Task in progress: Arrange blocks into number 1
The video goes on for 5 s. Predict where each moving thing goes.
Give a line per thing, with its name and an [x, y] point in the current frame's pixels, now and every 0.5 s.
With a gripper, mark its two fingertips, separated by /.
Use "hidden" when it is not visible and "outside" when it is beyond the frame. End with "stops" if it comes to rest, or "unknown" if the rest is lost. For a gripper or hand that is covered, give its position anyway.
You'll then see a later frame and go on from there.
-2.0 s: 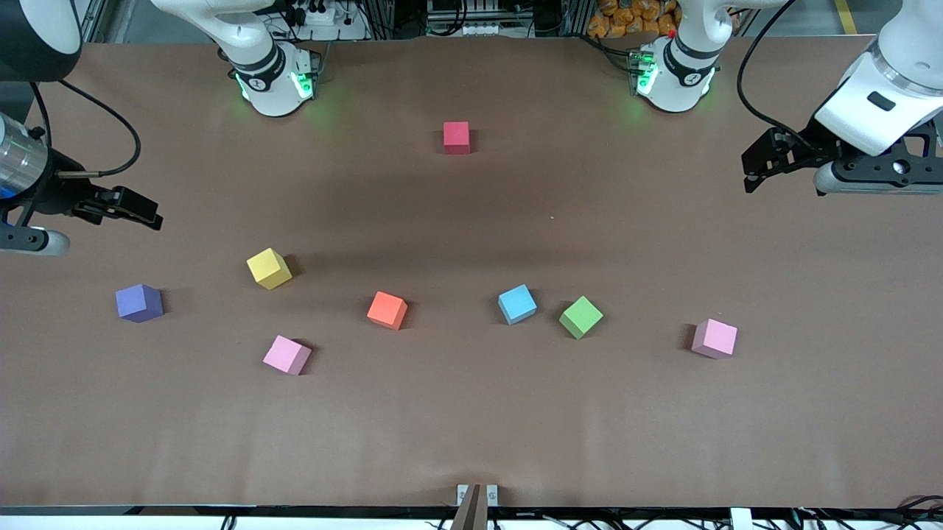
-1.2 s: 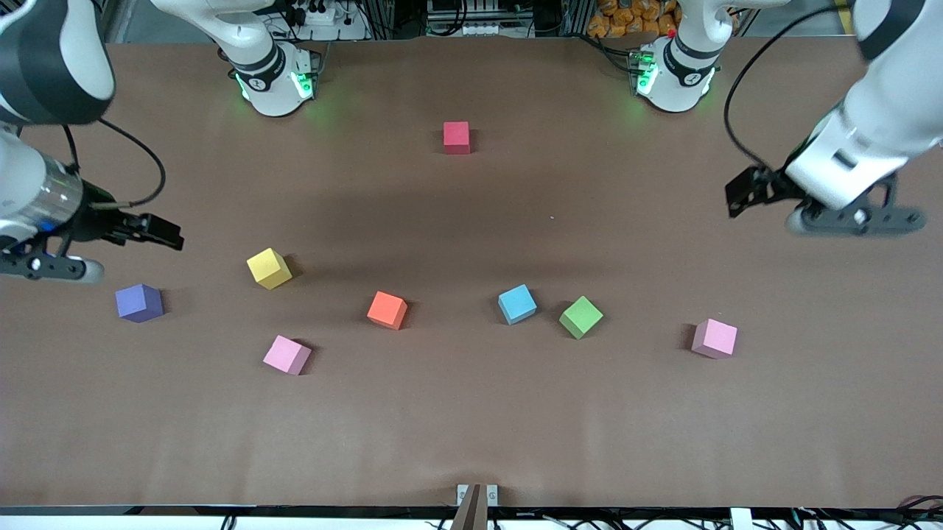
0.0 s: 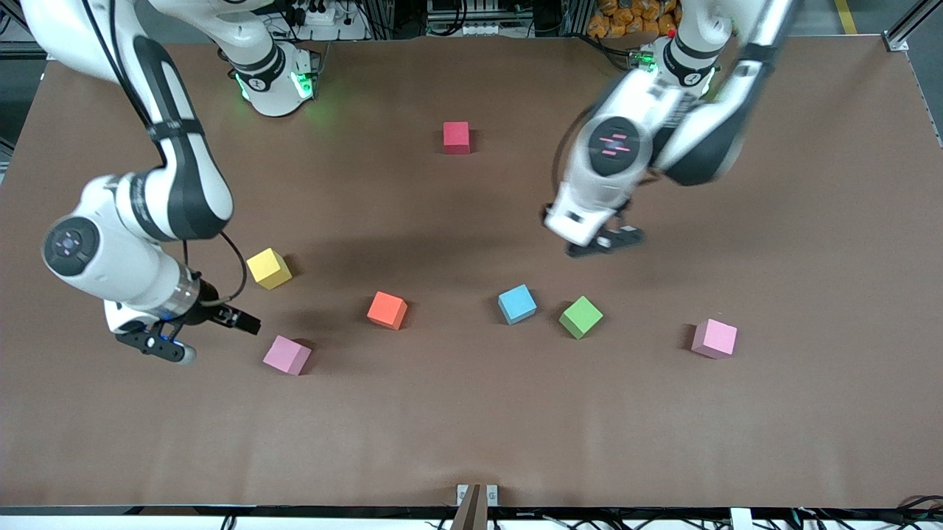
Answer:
red block: [457, 137] [457, 137] [457, 137] [457, 137] [457, 140] [456, 153] [456, 167] [454, 183] [449, 189] [449, 190] hidden
pink block: [287, 355] [287, 355] [287, 355] [287, 355] [287, 355] [278, 353] [268, 351] [262, 340] [274, 316] [292, 296] [322, 283]
robot's left gripper: [557, 222]/[602, 211] [479, 178]/[517, 165] [439, 146]/[475, 137] [436, 133]/[472, 131] [441, 132]/[476, 130] [445, 133]/[468, 130] [442, 148]/[464, 145] [442, 174]/[466, 175] [439, 183]/[462, 184] [428, 190]/[464, 187] [463, 244]/[500, 228]
robot's right gripper: [217, 316]/[255, 330] [235, 335]/[271, 353] [250, 347]/[283, 366] [261, 351]/[293, 370] [266, 348]/[298, 366] [281, 348]/[301, 360] [270, 351]/[292, 361] [255, 331]/[279, 339] [271, 307]/[295, 313] [282, 289]/[308, 293] [313, 277]/[339, 278]

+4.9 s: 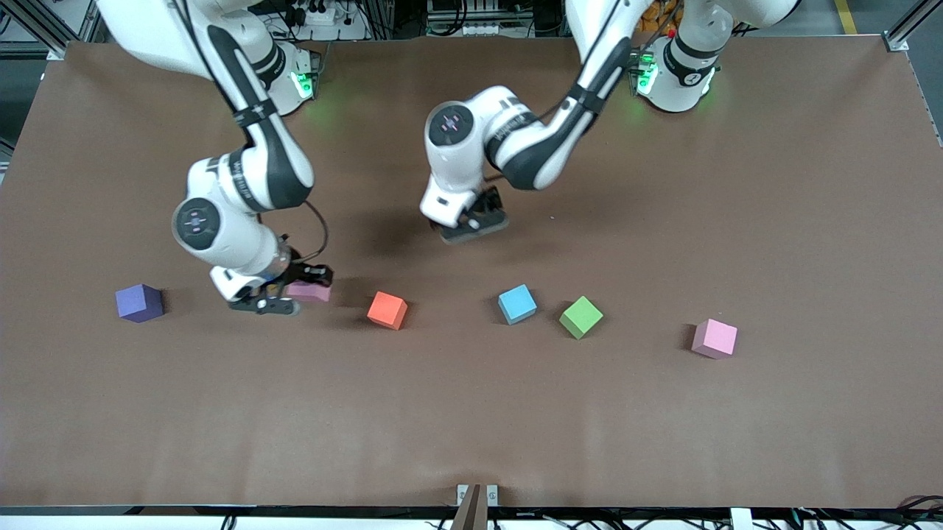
pink block: [309, 287] [380, 266] [414, 247] [446, 228] [449, 219] hidden hidden hidden [451, 209] stops
robot's left gripper: [450, 229]/[488, 216] [515, 311]/[549, 286] [511, 332]/[542, 307] [503, 328]/[532, 301] [507, 321]/[535, 294] [505, 310]/[533, 283] [502, 305]/[533, 283] [499, 301]/[534, 286] [501, 301]/[535, 287] [507, 299]/[531, 289] [478, 248]/[501, 237]
robot's right gripper: [302, 280]/[328, 282] [368, 260]/[394, 258] [420, 240]/[445, 239] [433, 226]/[458, 225] [439, 216]/[463, 216] [438, 209]/[462, 209] [432, 211]/[468, 211] [391, 234]/[429, 241] [356, 270]/[391, 282] [362, 288]/[397, 301] [367, 296]/[402, 309]

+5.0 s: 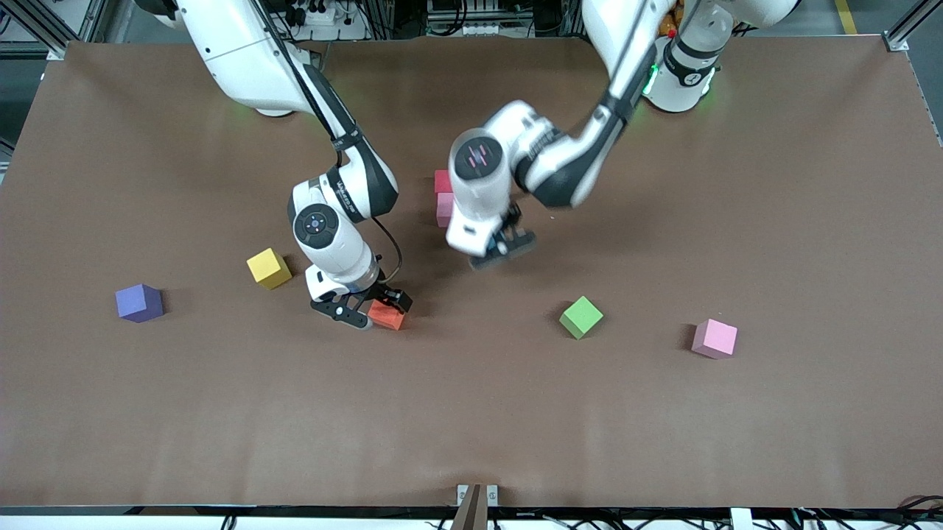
light blue block: hidden [451, 162] [444, 141] [443, 148] [447, 153] [449, 157] [451, 158] [452, 159] hidden [452, 159] [452, 159]
orange block: [386, 311] [378, 312] [360, 320] [335, 314] [332, 310] [332, 308] [332, 308] [334, 301] [344, 267] [348, 256] [356, 256]
robot's left gripper: [477, 246]/[500, 235] [442, 159]/[465, 152] [433, 128]/[455, 124] [434, 138]/[456, 135] [439, 143]/[460, 141] [442, 148]/[464, 146] [440, 151]/[469, 147] [429, 147]/[464, 143] [446, 178]/[484, 167] [496, 246]/[533, 227] [548, 299]/[581, 272]
robot's right gripper: [367, 297]/[402, 310] [367, 304]/[394, 313] [349, 315]/[373, 322] [323, 310]/[347, 317] [321, 304]/[346, 310] [321, 304]/[346, 310] [321, 304]/[346, 310] [321, 302]/[346, 308] [333, 256]/[359, 257] [333, 256]/[360, 254] [339, 256]/[366, 252]

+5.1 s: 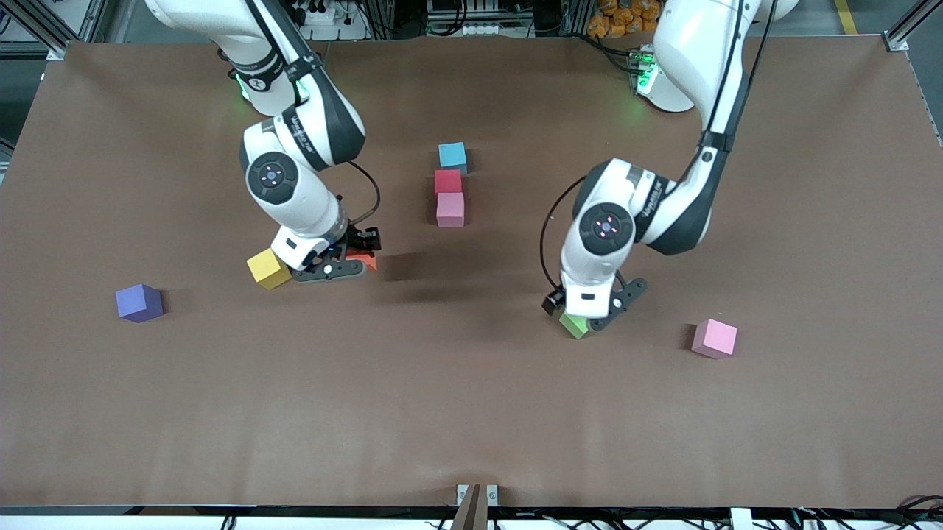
orange block: [358, 256] [398, 265] [440, 258] [450, 242] [451, 232] stops
green block: [581, 317] [581, 317] [581, 317] [581, 317] [584, 317] hidden hidden [507, 259] [456, 180] [442, 114] [449, 109]
robot's left gripper: [557, 305]/[588, 276] [573, 322]/[597, 290] [571, 327]/[595, 296] [571, 326]/[594, 296] [574, 321]/[589, 303] [570, 320]/[585, 302] [560, 315]/[577, 299] [501, 269]/[520, 255] [436, 177]/[456, 167] [430, 103]/[451, 97] [443, 103]/[463, 101]
robot's right gripper: [344, 257]/[371, 253] [386, 260]/[414, 259] [428, 257]/[454, 256] [438, 241]/[463, 239] [440, 232]/[465, 231] [434, 231]/[468, 229] [389, 238]/[430, 237] [295, 275]/[339, 268] [217, 283]/[265, 279] [158, 270]/[208, 271] [112, 244]/[164, 248]

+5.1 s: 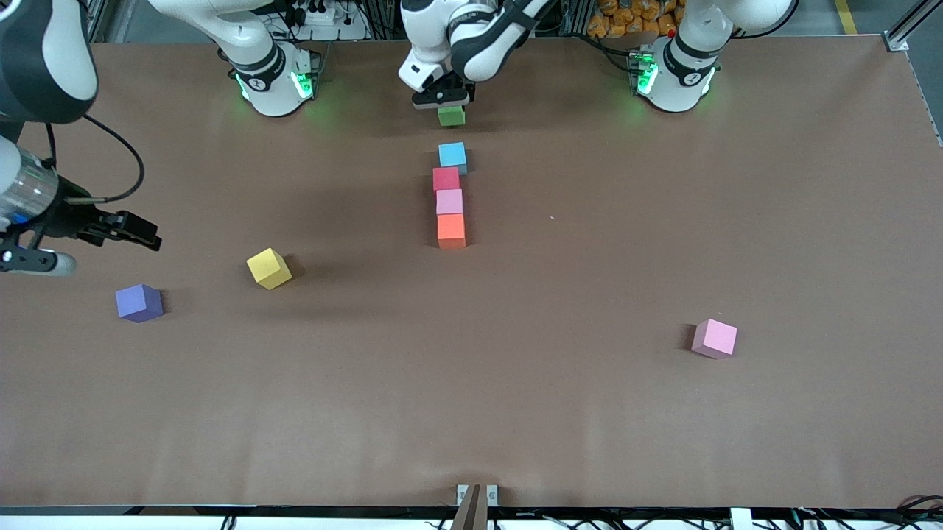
green block: [451, 112] [452, 127] [452, 134] [452, 138] [452, 138] hidden [452, 138] stops
robot's left gripper: [443, 107]/[463, 105] [446, 125]/[466, 124] [447, 130]/[467, 130] [437, 138]/[467, 137] [430, 134]/[465, 131] [449, 181]/[488, 170] [551, 283]/[593, 264] [622, 301]/[668, 283] [684, 269]/[737, 259] [780, 206]/[846, 202] [792, 188]/[862, 188]
robot's right gripper: [104, 241]/[157, 245] [64, 234]/[118, 241] [45, 216]/[101, 223] [44, 215]/[100, 223] [43, 214]/[99, 222] [42, 210]/[98, 218] [36, 207]/[92, 216] [40, 203]/[94, 216] [48, 202]/[101, 216] [55, 201]/[107, 217] [57, 199]/[110, 215]

